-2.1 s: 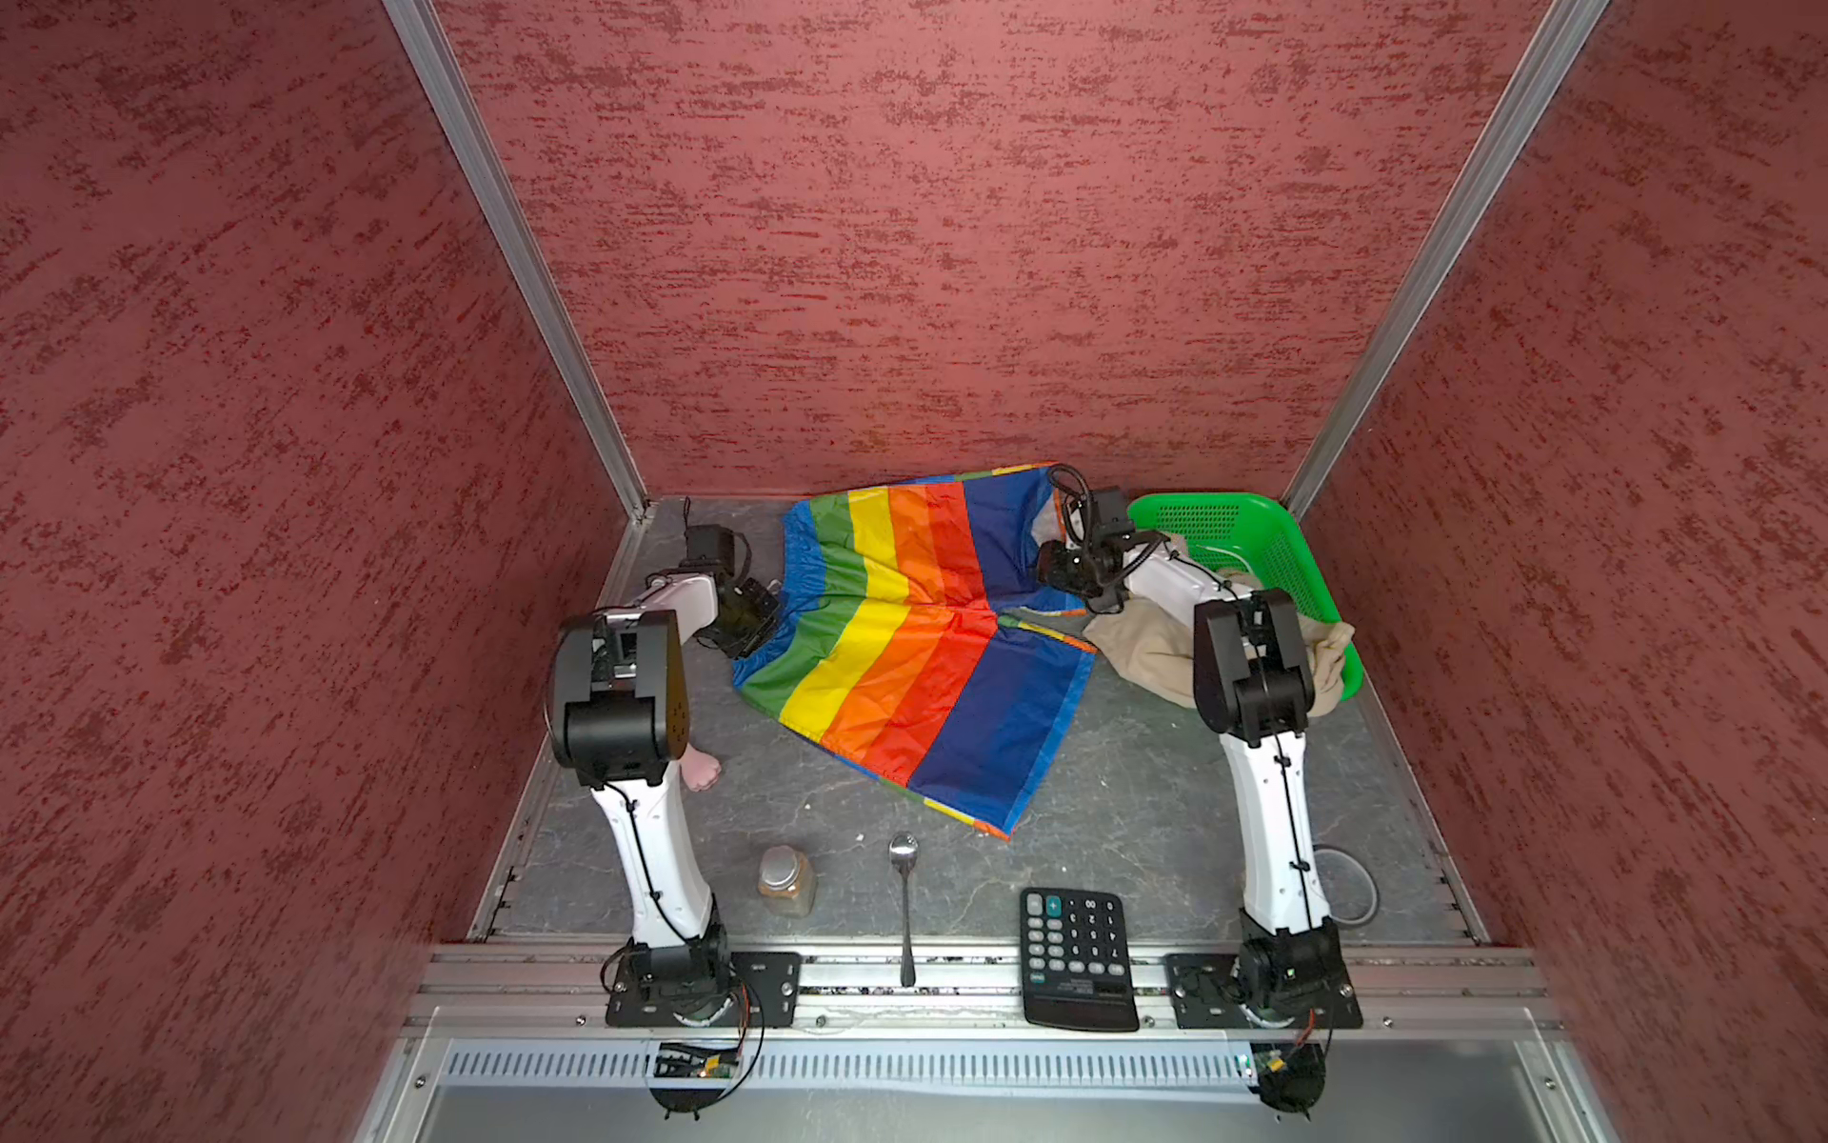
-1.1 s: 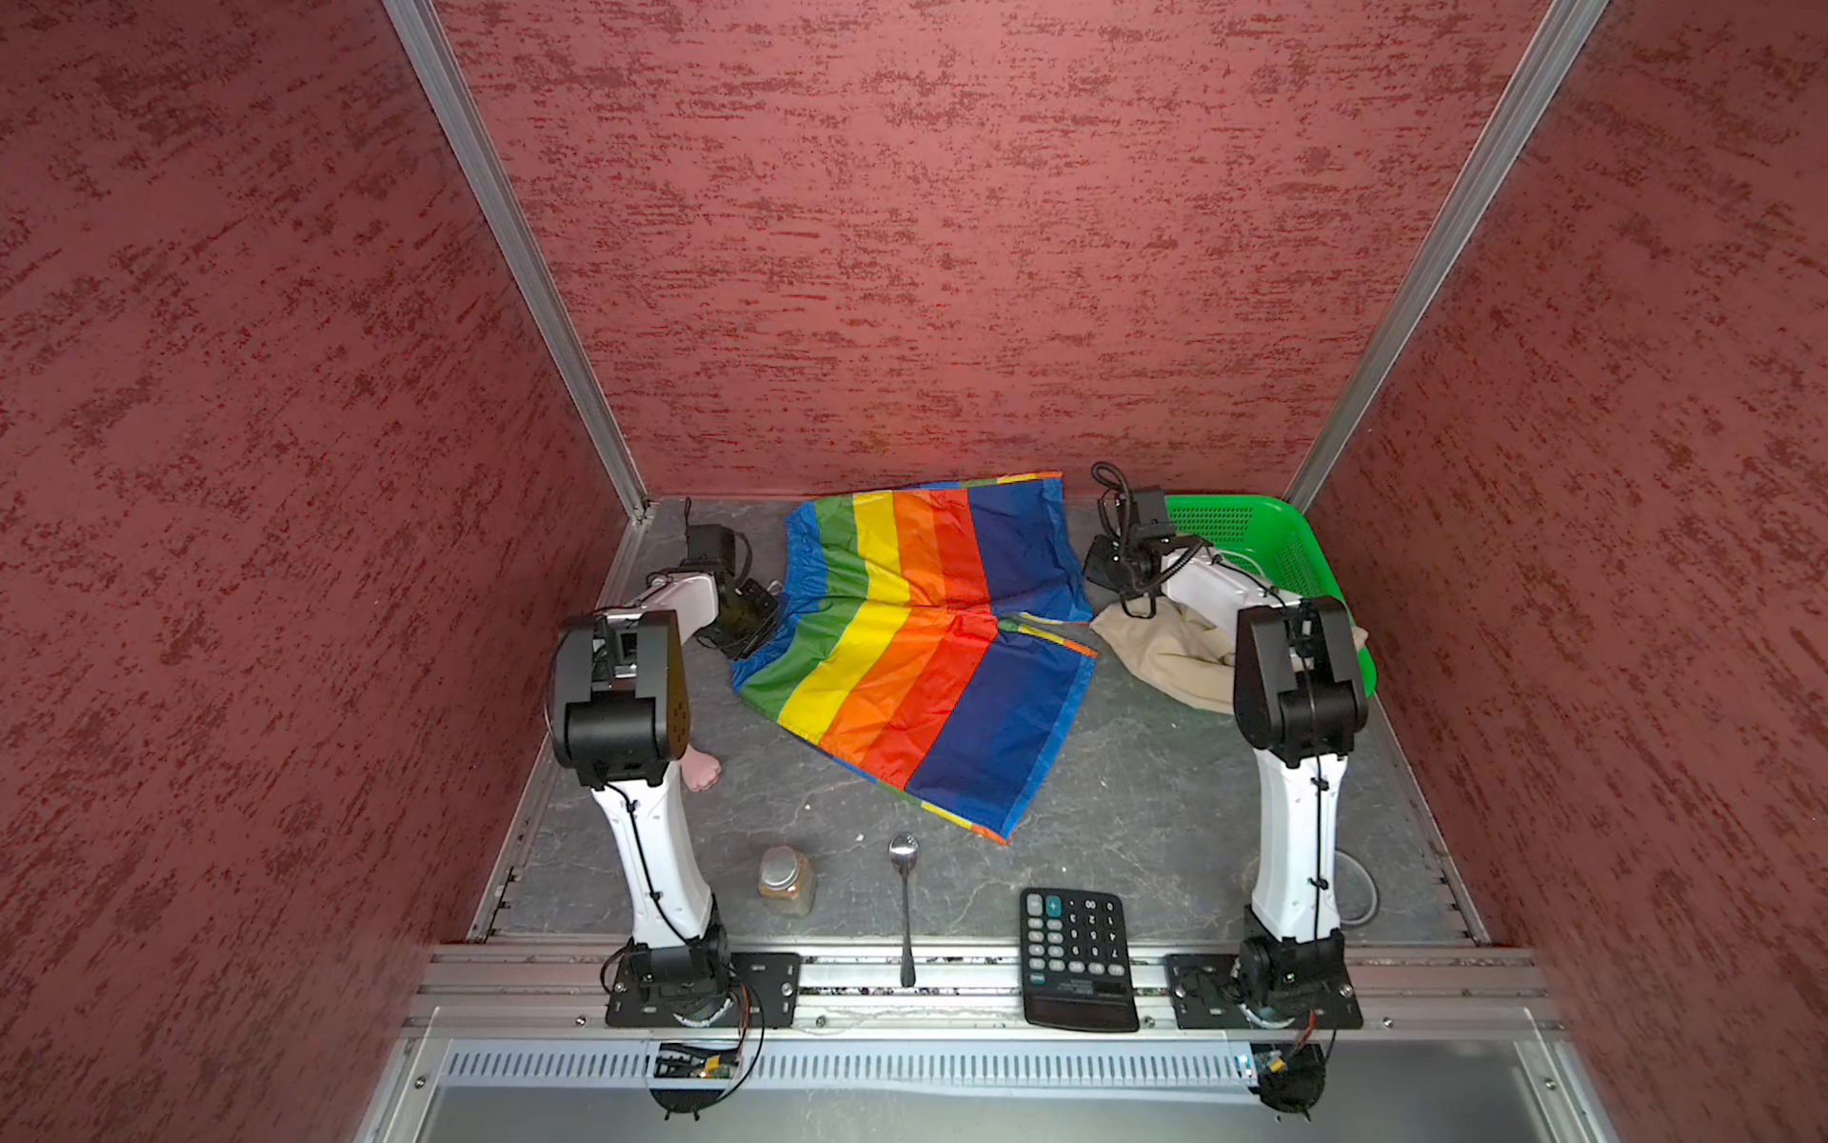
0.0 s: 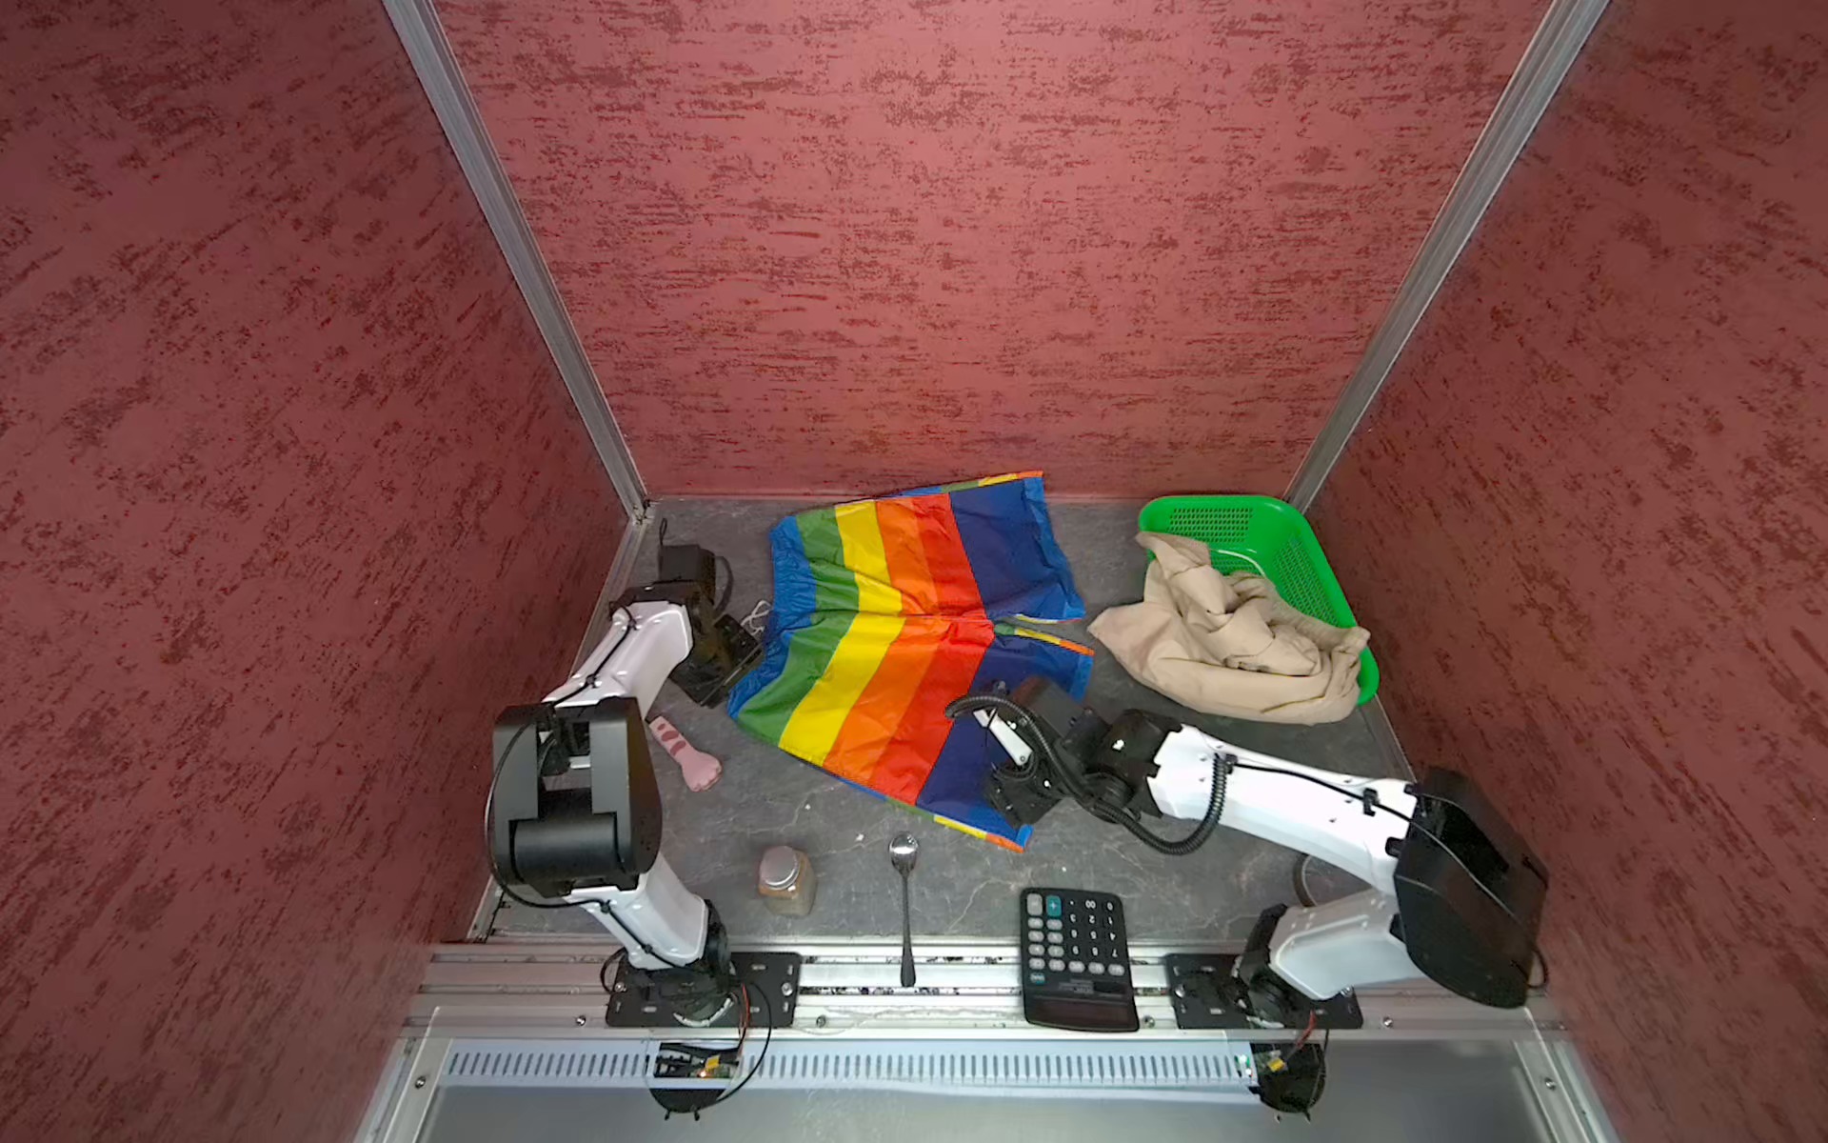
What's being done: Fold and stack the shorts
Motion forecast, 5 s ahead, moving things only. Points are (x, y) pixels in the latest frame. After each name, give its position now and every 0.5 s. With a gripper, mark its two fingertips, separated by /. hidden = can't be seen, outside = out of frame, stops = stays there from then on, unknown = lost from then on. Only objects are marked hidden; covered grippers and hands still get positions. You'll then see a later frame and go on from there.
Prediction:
robot's left gripper: (728, 693)/(754, 667) (725, 734)/(753, 707) (731, 722)/(747, 707) (735, 695)/(736, 694) (733, 659)/(734, 658) (743, 623)/(744, 623) (739, 621)/(740, 620) (748, 605)/(748, 604) (700, 620)/(736, 576) (755, 642)/(787, 613) (783, 671)/(814, 643)
robot's right gripper: (987, 797)/(1026, 763) (991, 850)/(1027, 814) (988, 859)/(1013, 834) (1026, 756)/(1028, 754) (1088, 668)/(1091, 667) (1089, 566)/(1092, 566) (1029, 506)/(1031, 506) (1010, 508)/(1013, 508) (1009, 490)/(1047, 492) (932, 525)/(971, 518) (899, 625)/(927, 619)

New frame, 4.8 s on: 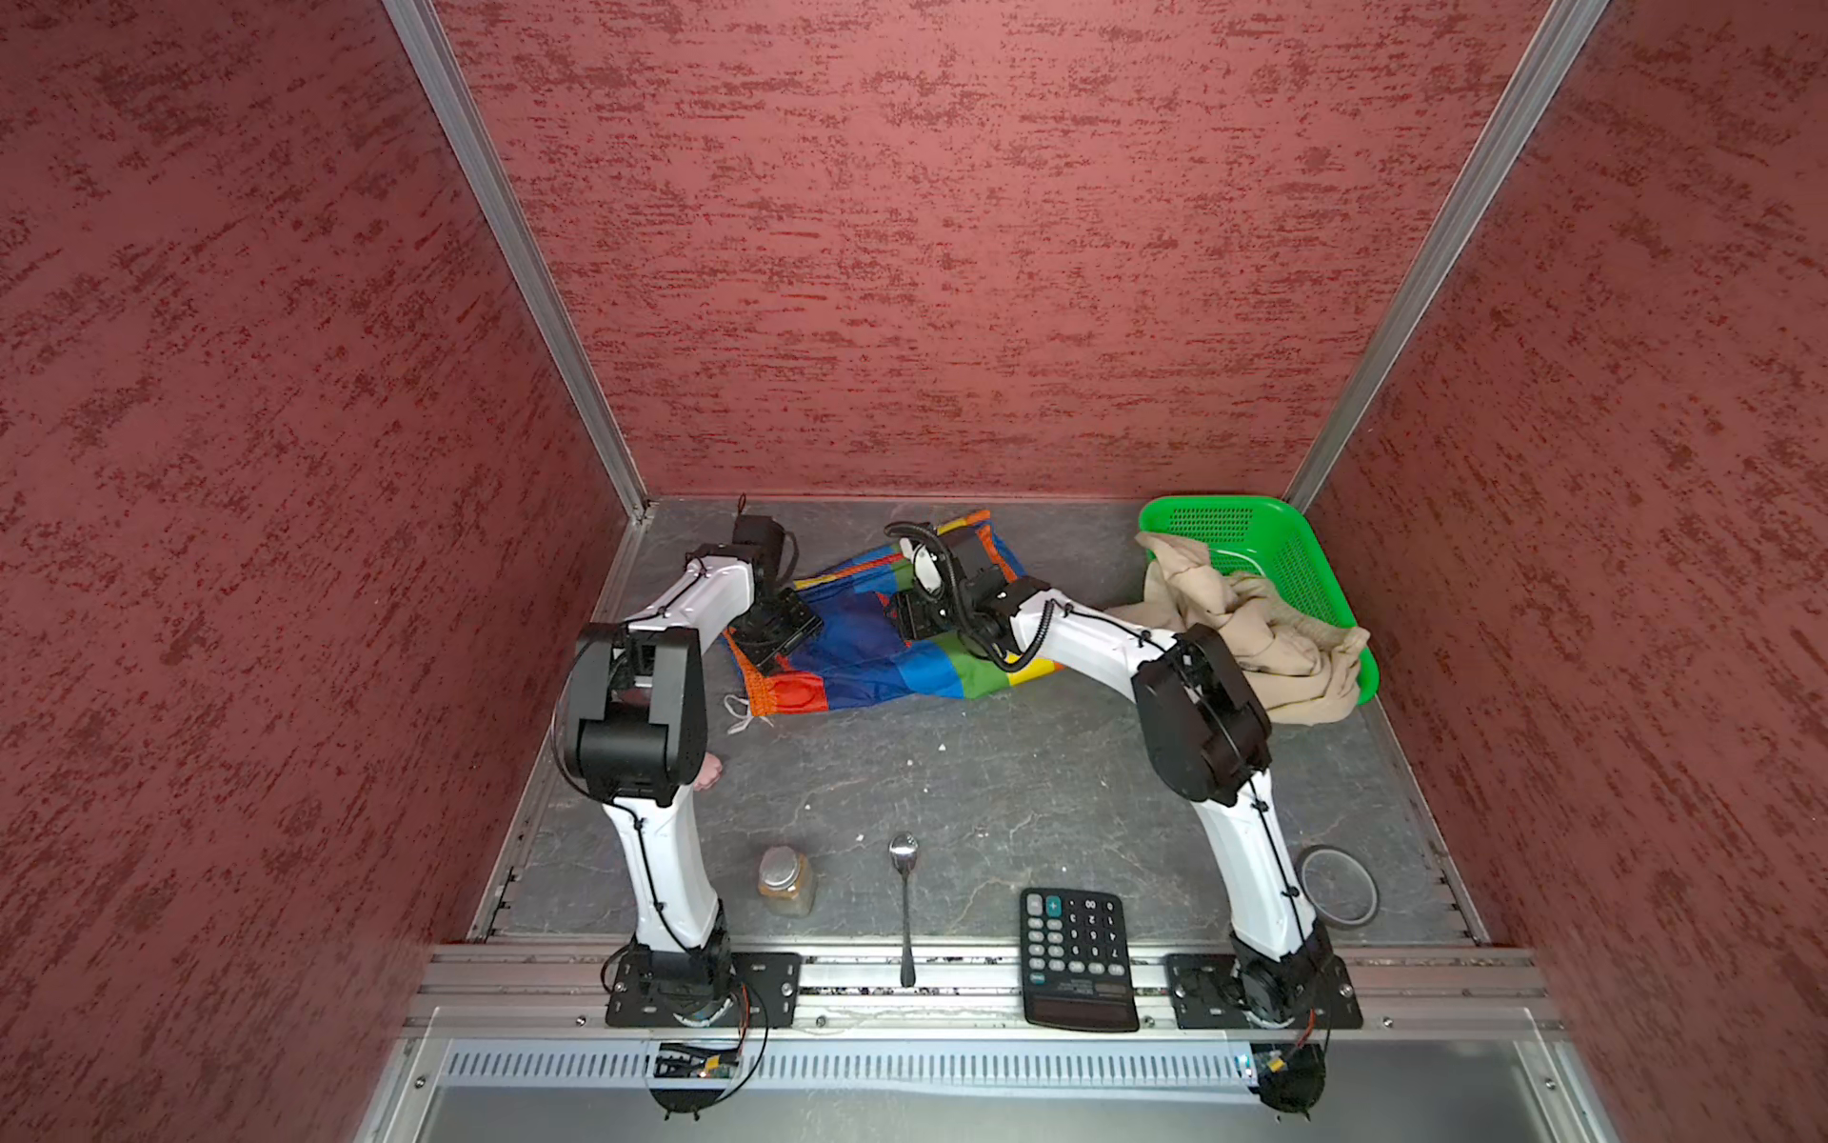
robot's left gripper: (783, 667)/(815, 639) (783, 672)/(815, 641) (695, 625)/(734, 565) (654, 683)/(680, 616) (701, 692)/(734, 631) (750, 698)/(784, 642) (783, 684)/(805, 649) (787, 644)/(791, 640) (766, 646)/(771, 642) (761, 592)/(770, 586) (785, 609)/(794, 607)
robot's right gripper: (889, 610)/(923, 601) (919, 626)/(935, 623) (844, 597)/(889, 558) (783, 730)/(808, 669) (782, 703)/(795, 679) (808, 693)/(809, 692) (811, 661)/(813, 661) (854, 630)/(871, 624) (901, 673)/(902, 673) (853, 716)/(854, 715) (962, 716)/(962, 716)

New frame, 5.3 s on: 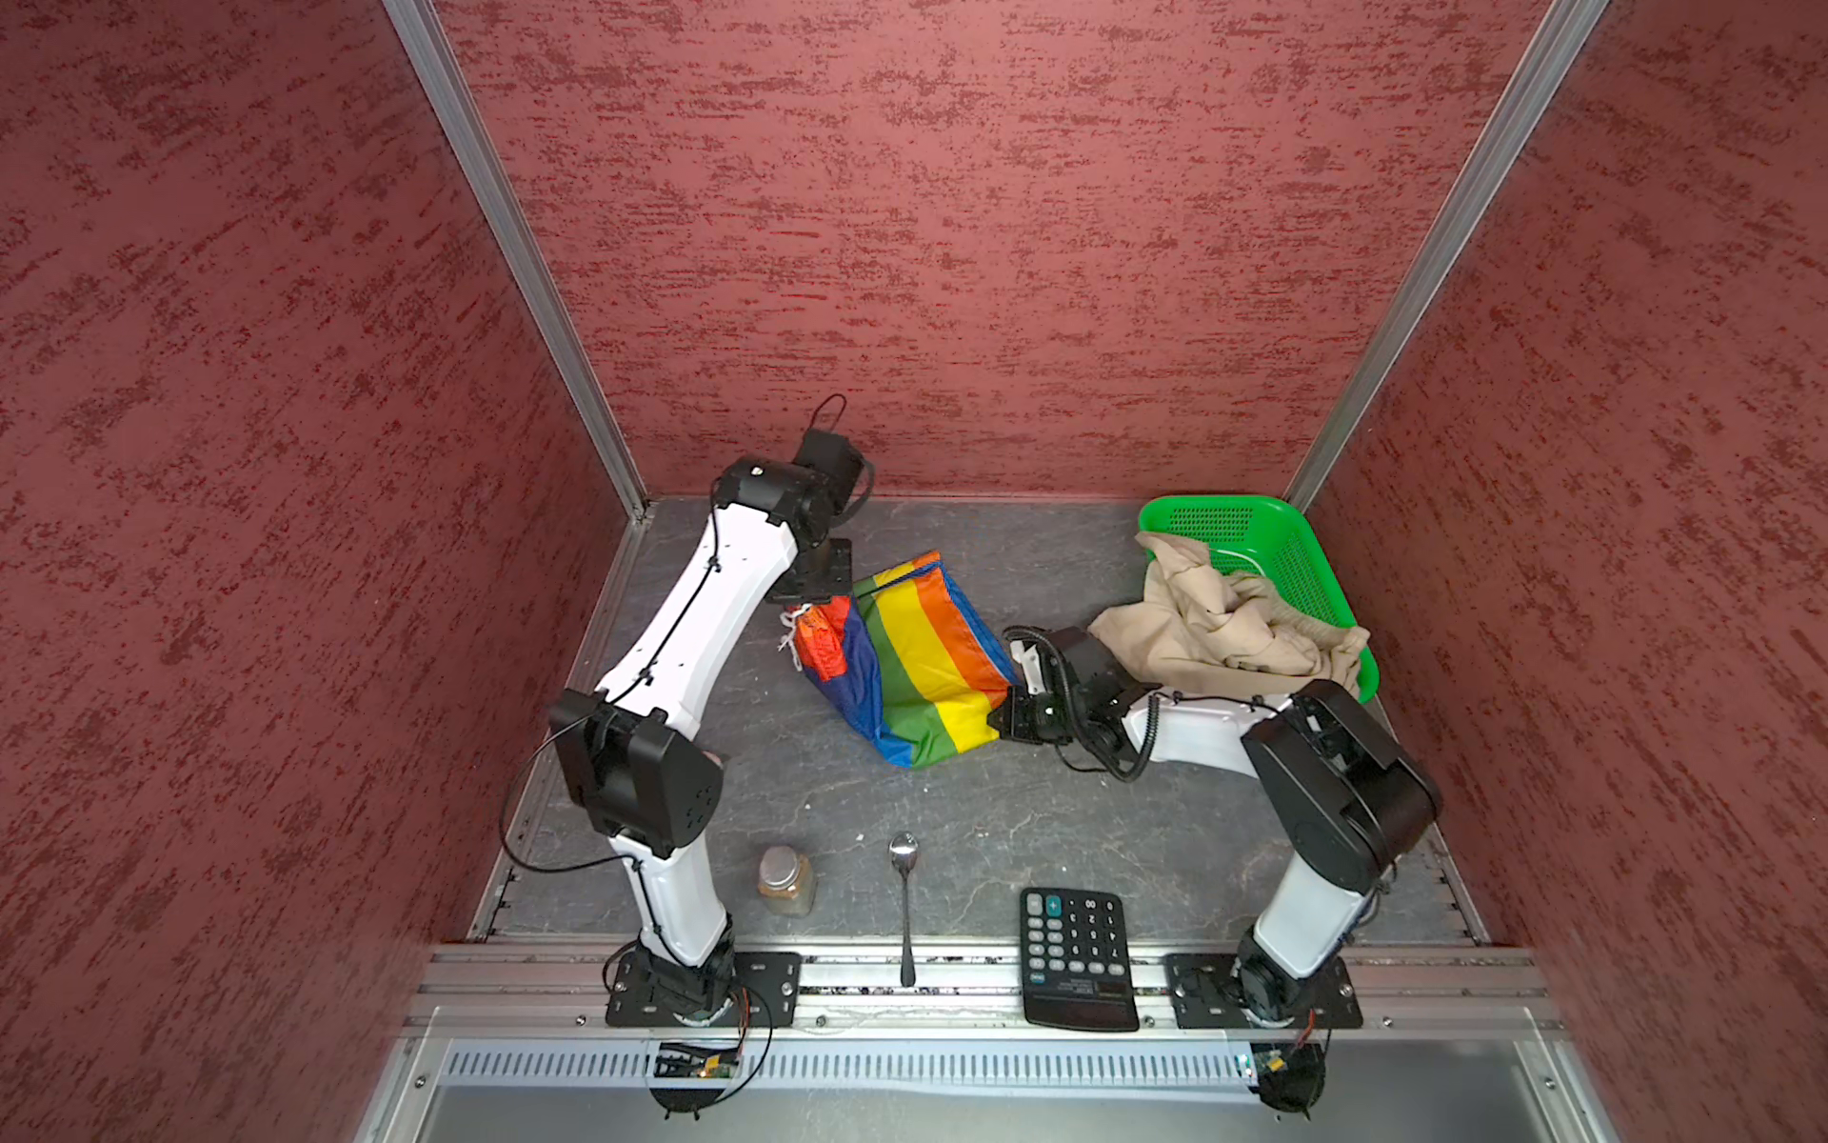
robot's left gripper: (804, 596)/(814, 596) (909, 626)/(921, 632) (921, 651)/(971, 674) (898, 593)/(965, 588) (943, 654)/(1008, 671) (963, 652)/(966, 653) (806, 605)/(810, 604) (763, 695)/(766, 692) stops
robot's right gripper: (986, 723)/(987, 723) (985, 727)/(987, 727) (990, 733)/(991, 733) (1022, 670)/(1028, 671) (1020, 659)/(1037, 670) (1031, 663)/(1052, 674) (956, 641)/(976, 643) (957, 634)/(973, 635) stops

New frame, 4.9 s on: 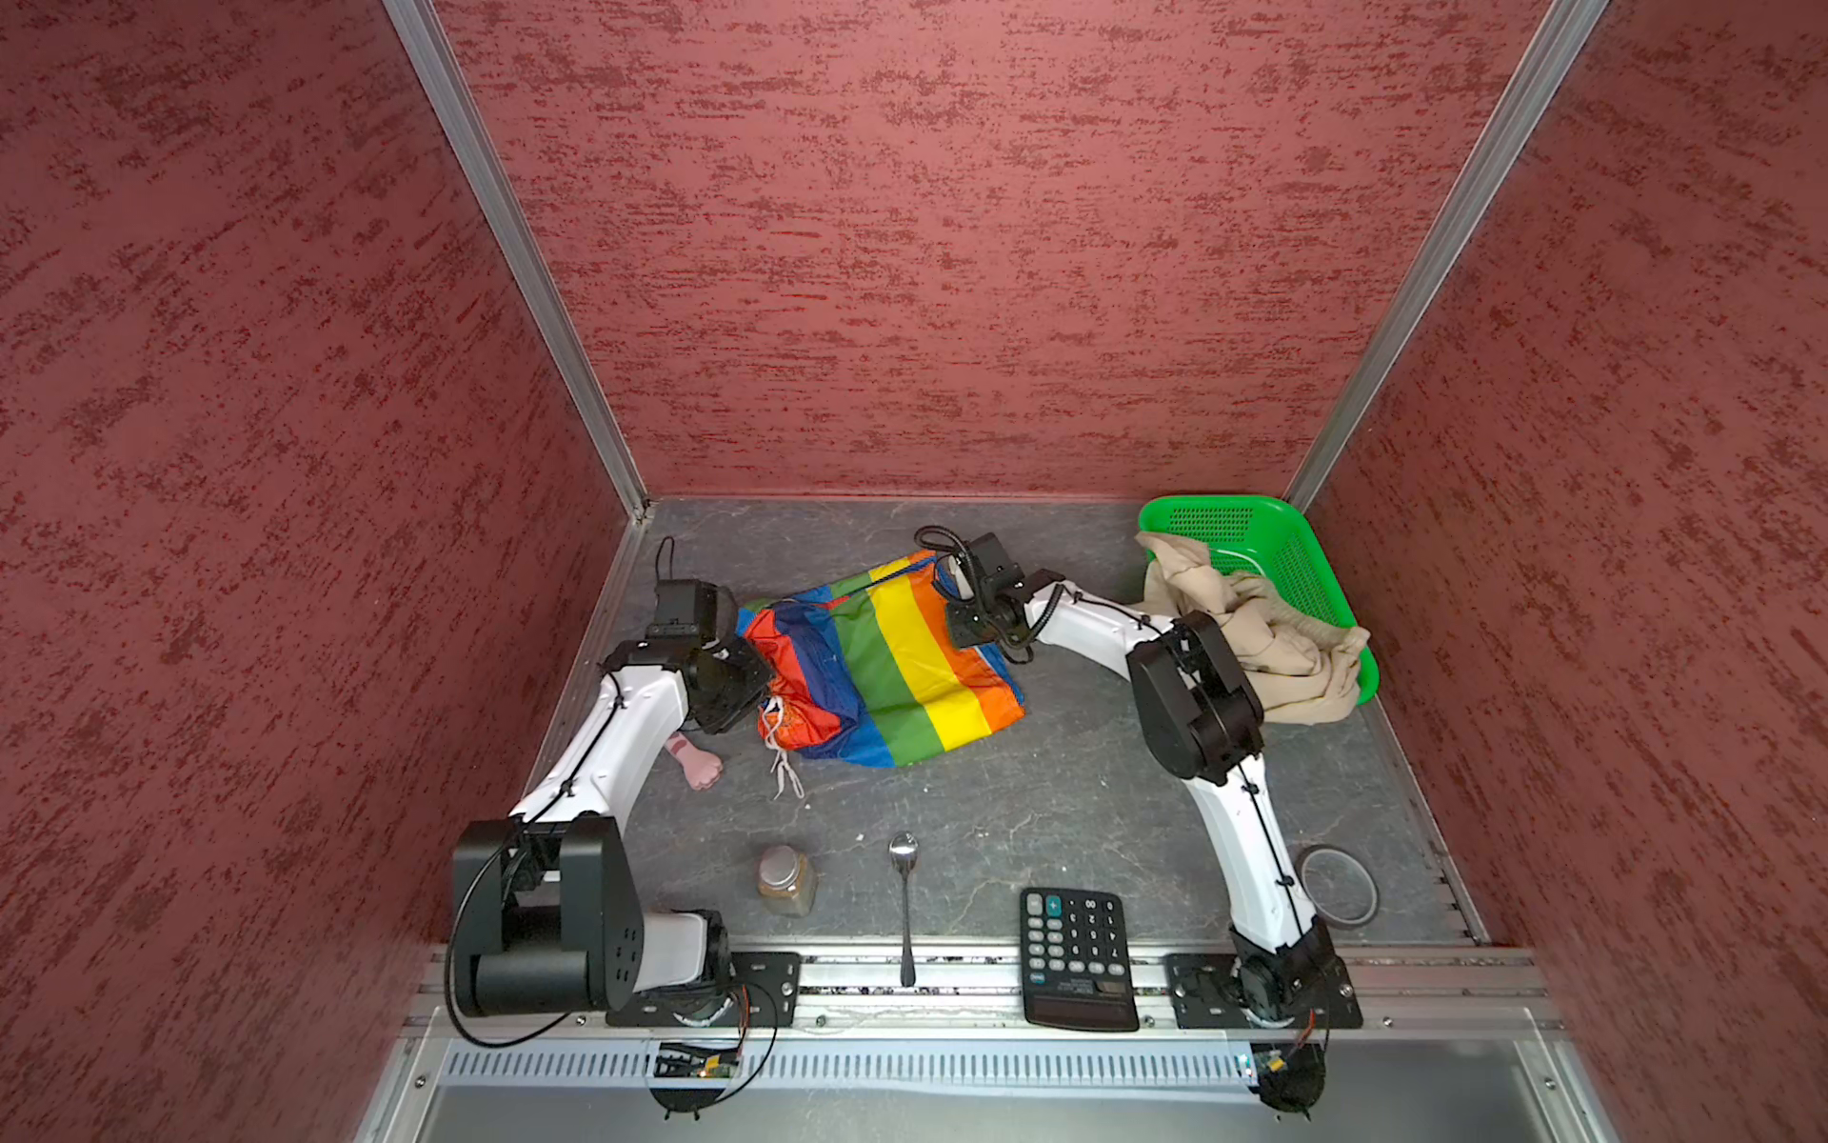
rainbow striped shorts: (883, 666) (883, 666) (894, 662) (910, 656) (923, 652) (940, 648) (967, 643) (983, 638) (983, 631) (983, 631) (967, 640)
robot's left gripper: (764, 694)/(766, 692) (765, 694)/(767, 692) (763, 700)/(766, 697) (763, 712)/(766, 709) (772, 731)/(774, 728) (825, 712)/(829, 710) (838, 717)/(843, 715) (845, 713)/(848, 711) (851, 712)/(855, 710) (852, 708)/(856, 706) (813, 704)/(817, 701)
robot's right gripper: (961, 626)/(967, 624) (952, 632)/(966, 628) (971, 622)/(973, 622) (1020, 563)/(1021, 563) (1019, 583)/(1039, 582) (991, 518)/(1025, 519) (1021, 544)/(1055, 548) (1014, 532)/(1019, 532) (1042, 503)/(1043, 503) (1037, 514)/(1066, 522) (987, 564)/(989, 564)

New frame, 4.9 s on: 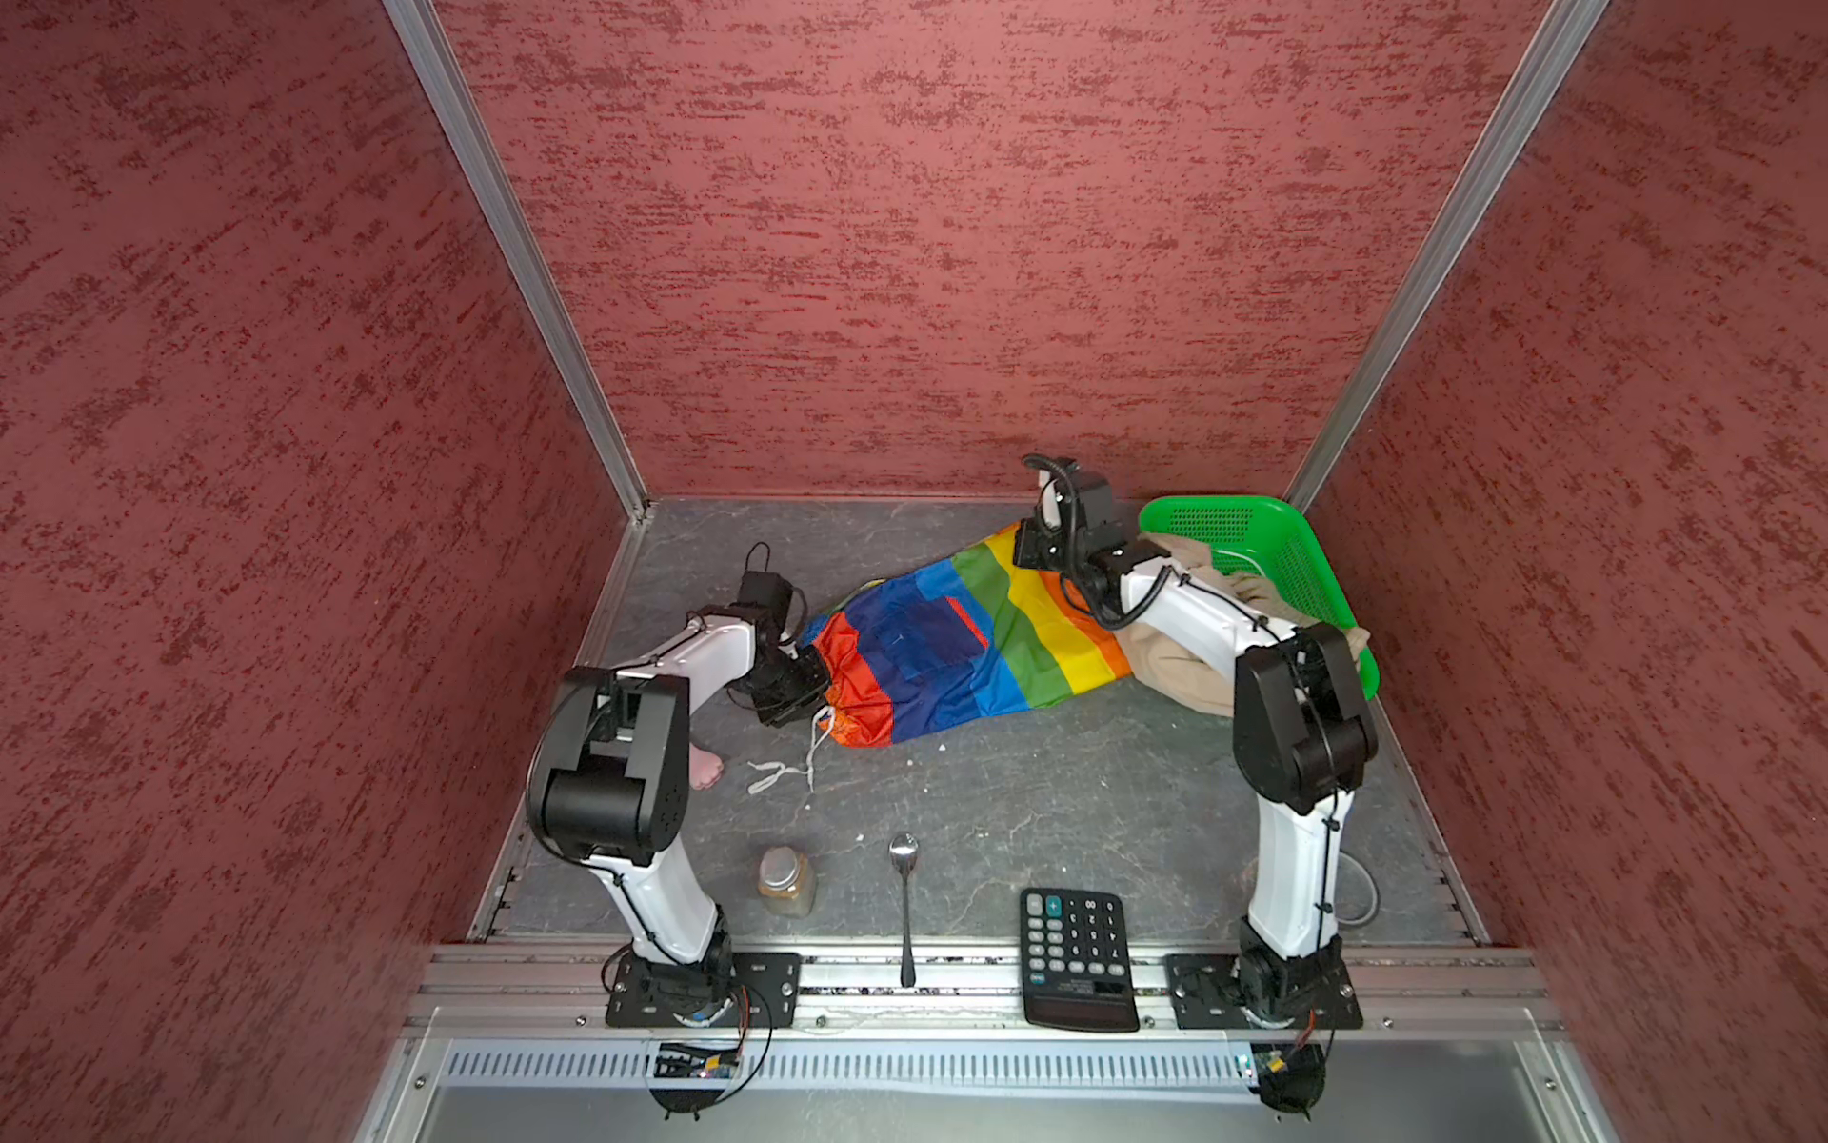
rainbow striped shorts: (971, 640) (949, 638) (897, 657) (903, 659) (912, 660) (917, 661) (919, 663) (931, 661) (940, 660) stops
robot's left gripper: (823, 709)/(827, 707) (798, 663)/(804, 660) (811, 605)/(818, 602) (817, 608)/(824, 605) (873, 610)/(881, 609) (942, 652)/(950, 652) (953, 669)/(999, 667) (941, 587)/(988, 571) (836, 703)/(877, 678) stops
robot's right gripper: (1013, 537)/(1018, 538) (925, 651)/(926, 651) (806, 666)/(807, 666) (983, 648)/(984, 649) (998, 703)/(999, 703) (1000, 702)/(1001, 702) (999, 700)/(1000, 701) (1033, 683)/(1046, 687) (980, 625)/(1013, 634) (965, 650)/(985, 658) (971, 619)/(973, 620)

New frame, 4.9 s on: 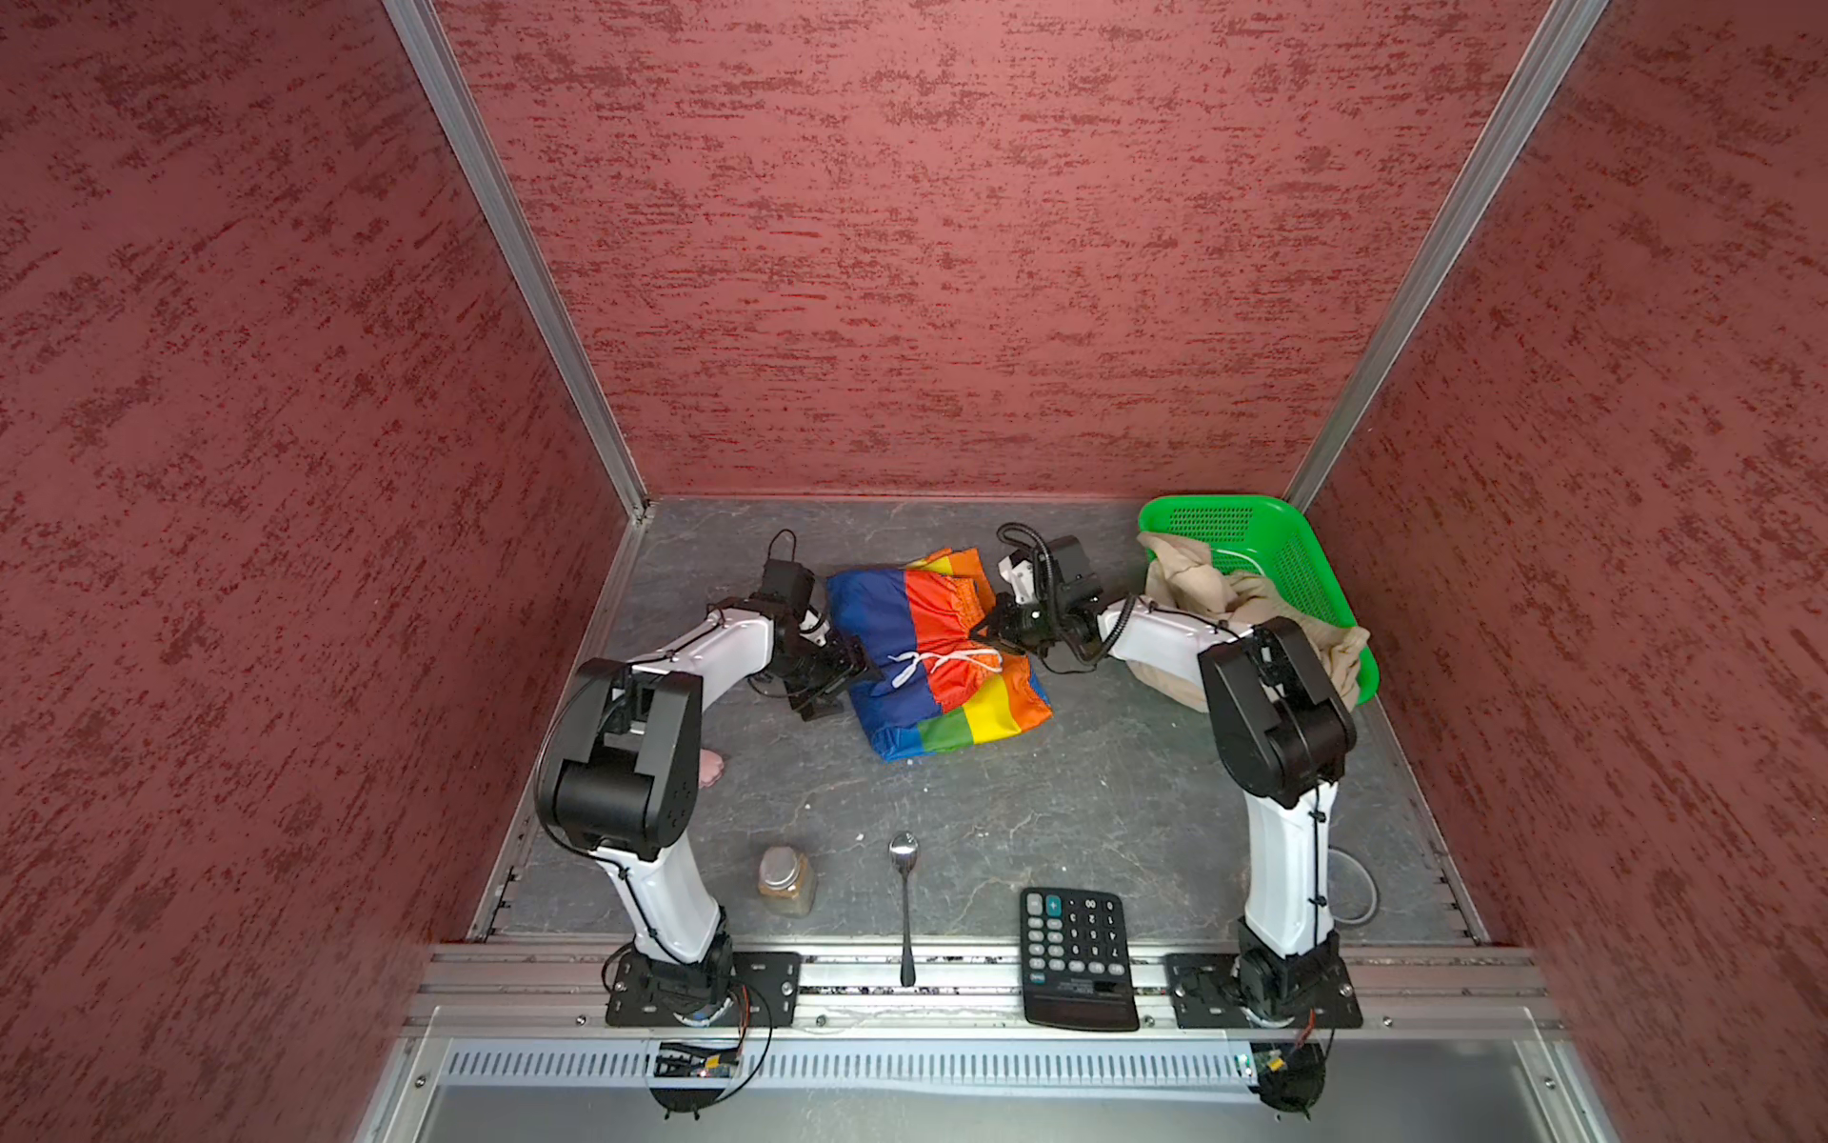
rainbow striped shorts: (937, 654) (960, 639) (970, 634) (971, 634) (969, 634) (968, 634) (968, 634) (968, 634) (877, 631) (749, 598) (722, 601)
robot's left gripper: (845, 707)/(882, 678) (843, 704)/(882, 675) (873, 639)/(890, 629) (904, 583)/(911, 577) (900, 600)/(906, 594) (889, 579)/(916, 558) (858, 639)/(893, 617) (884, 674)/(904, 663) (822, 651)/(823, 650) (668, 590)/(668, 590) (615, 613)/(648, 580)
robot's right gripper: (970, 634)/(972, 635) (1001, 621)/(1003, 622) (1019, 626)/(1052, 629) (951, 598)/(954, 597) (917, 693)/(918, 693) (908, 694)/(916, 693) (971, 579)/(991, 574) (1044, 602)/(1068, 603) (1057, 605)/(1079, 608) (1051, 623)/(1068, 625) (1043, 607)/(1064, 610)

